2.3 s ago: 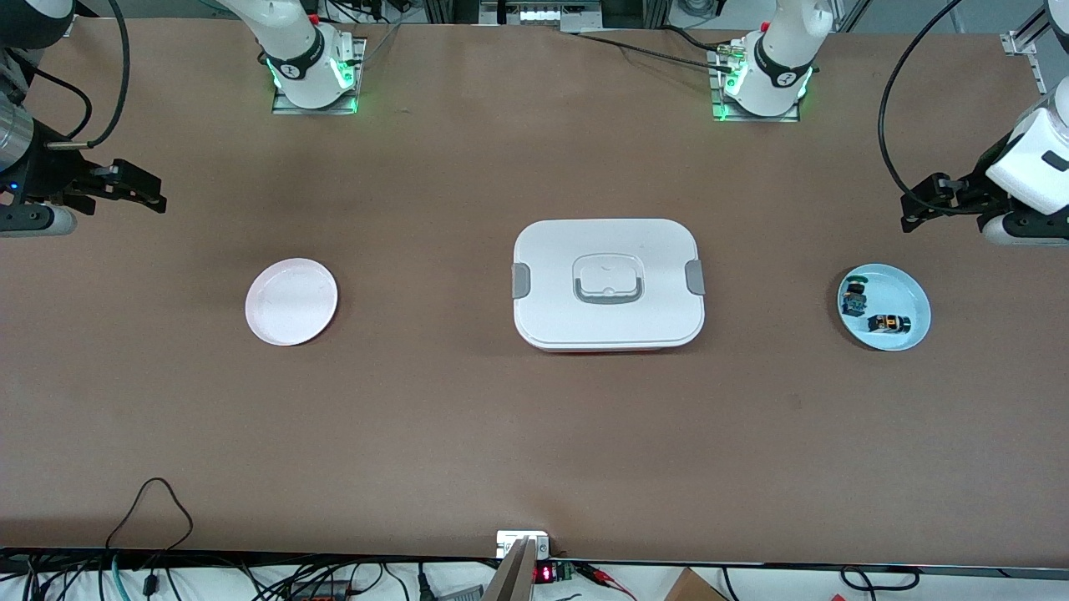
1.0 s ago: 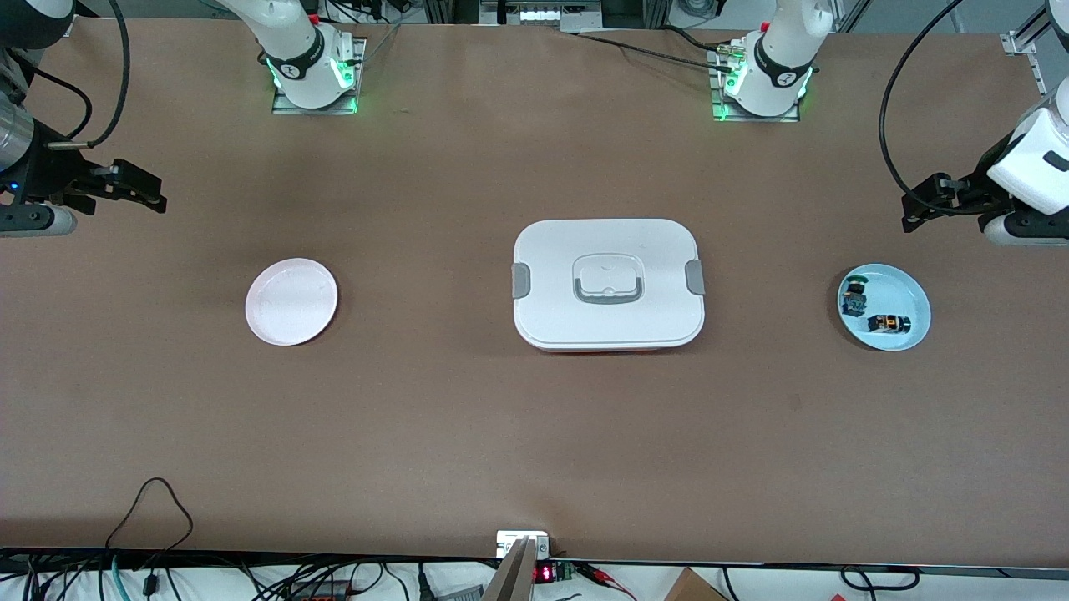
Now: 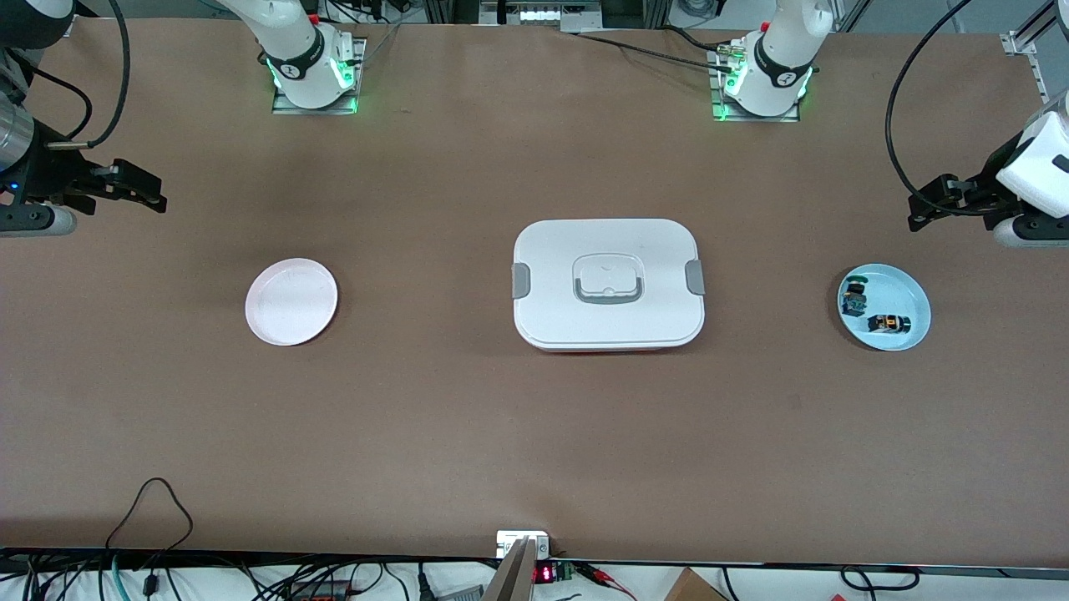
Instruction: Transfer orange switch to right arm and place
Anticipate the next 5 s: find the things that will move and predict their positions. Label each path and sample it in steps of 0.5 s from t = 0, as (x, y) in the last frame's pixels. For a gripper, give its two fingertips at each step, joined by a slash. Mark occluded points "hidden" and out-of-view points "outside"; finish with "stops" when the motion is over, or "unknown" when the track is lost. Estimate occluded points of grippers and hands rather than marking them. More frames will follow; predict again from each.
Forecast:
robot's left gripper: (913, 225)/(982, 225) (912, 229)/(980, 228) (921, 250)/(984, 245) (908, 292)/(966, 290) (905, 321)/(957, 322) (884, 329)/(933, 331) (879, 328)/(926, 329) (874, 326)/(919, 327) (871, 322)/(915, 323) stops

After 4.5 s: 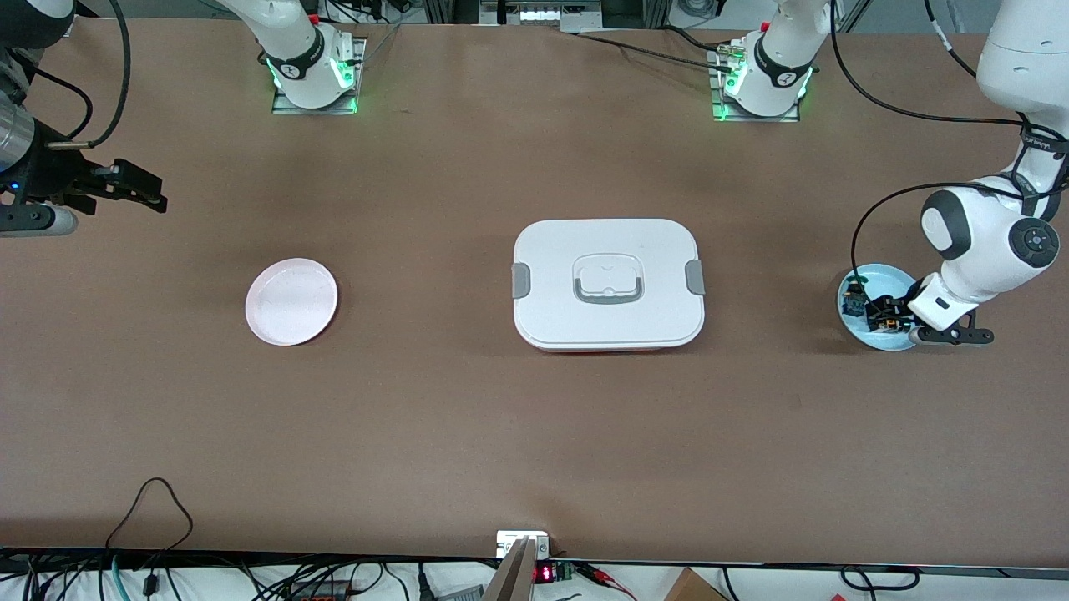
orange and black switch: (889, 324) (889, 324) (889, 324) (888, 322) (886, 308) (856, 286) (793, 272) (701, 264) (620, 249) (559, 233) (502, 218)
robot's left gripper: (871, 321)/(914, 322) (867, 322)/(910, 323) (870, 324)/(903, 326) (874, 330)/(907, 331) (884, 320)/(918, 327) (849, 277)/(877, 292) (785, 257)/(791, 288) (707, 230)/(697, 275) (597, 232)/(594, 283) (532, 208)/(530, 257) (495, 196)/(493, 243)
robot's right gripper: (96, 209)/(161, 207) (96, 209)/(161, 207) (96, 208)/(161, 207) (96, 208)/(161, 207) (96, 208)/(161, 207) (97, 208)/(162, 207) (98, 209)/(162, 207) (99, 210)/(163, 208) (141, 197)/(197, 190) (249, 187)/(292, 168) (361, 185)/(382, 161)

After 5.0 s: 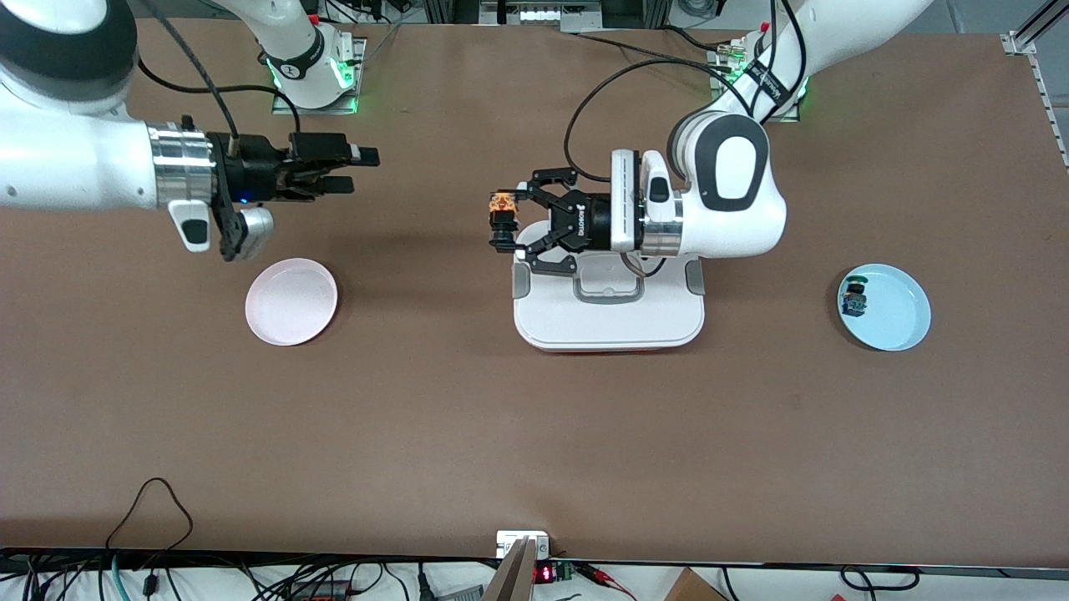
orange and black switch: (503, 219) (497, 214) (492, 209) (486, 204) (486, 204) (486, 204) (485, 204) (485, 204) (480, 207) (471, 212) (428, 212)
robot's left gripper: (497, 198)/(495, 245) (483, 187)/(481, 234) (480, 185)/(478, 232) (480, 185)/(478, 232) (481, 186)/(479, 233) (481, 186)/(479, 233) (482, 187)/(480, 234) (481, 186)/(479, 233) (486, 178)/(484, 241) (493, 182)/(491, 246) (544, 173)/(534, 238)
robot's right gripper: (354, 184)/(378, 159) (405, 198)/(401, 189) (433, 215)/(424, 206) (462, 212)/(455, 197) (490, 215)/(484, 199) (498, 215)/(493, 200) (503, 213)/(501, 205) (502, 211)/(499, 204) (500, 213)/(498, 206) (489, 220)/(486, 213) (445, 219)/(443, 211)

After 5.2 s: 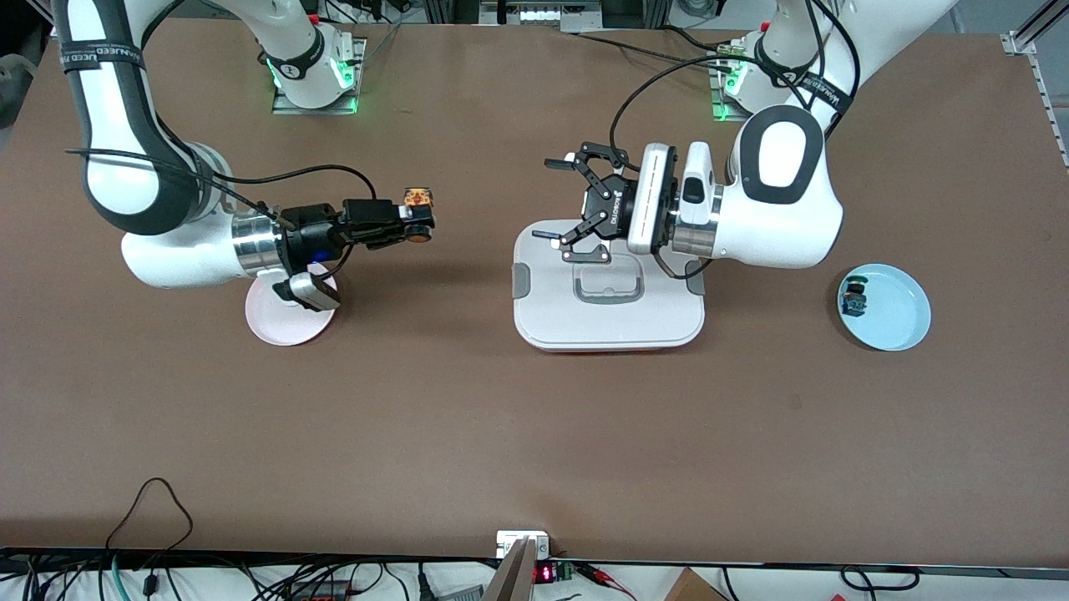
orange and black switch: (418, 212) (386, 214) (355, 212) (304, 230) (261, 257) hidden hidden hidden hidden hidden (292, 297)
robot's left gripper: (545, 166)/(534, 231) (559, 161)/(555, 221) (608, 169)/(623, 223) (714, 214)/(751, 259) (820, 232)/(881, 261) (865, 228)/(933, 234) (882, 218)/(949, 219) stops
robot's right gripper: (435, 219)/(433, 211) (400, 220)/(400, 211) (369, 218)/(373, 206) (310, 230)/(316, 216) (254, 270)/(260, 254) (259, 288)/(265, 272) (275, 300)/(278, 284) (285, 302)/(286, 286) (288, 305)/(289, 290) (295, 308)/(295, 293) (293, 317)/(293, 284)

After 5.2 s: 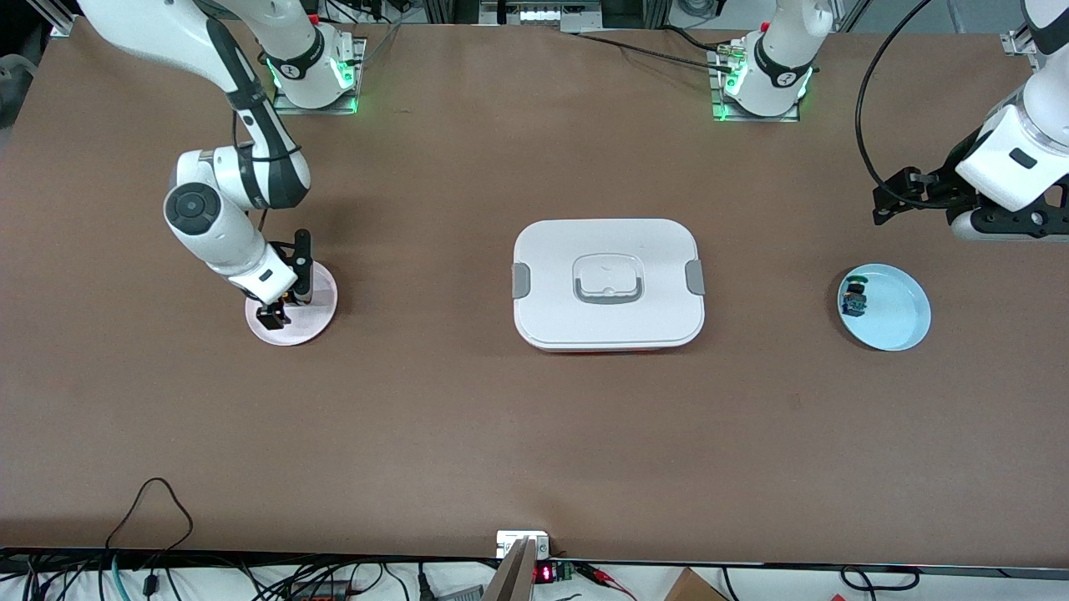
robot's right gripper: (284, 322)/(285, 281) (259, 317)/(264, 272) (230, 326)/(247, 275) (208, 295)/(250, 252) (209, 247)/(261, 226) (173, 238)/(228, 229) (89, 233)/(148, 232) (72, 239)/(137, 241) (91, 239)/(151, 242) (91, 221)/(152, 224) (85, 214)/(147, 216)

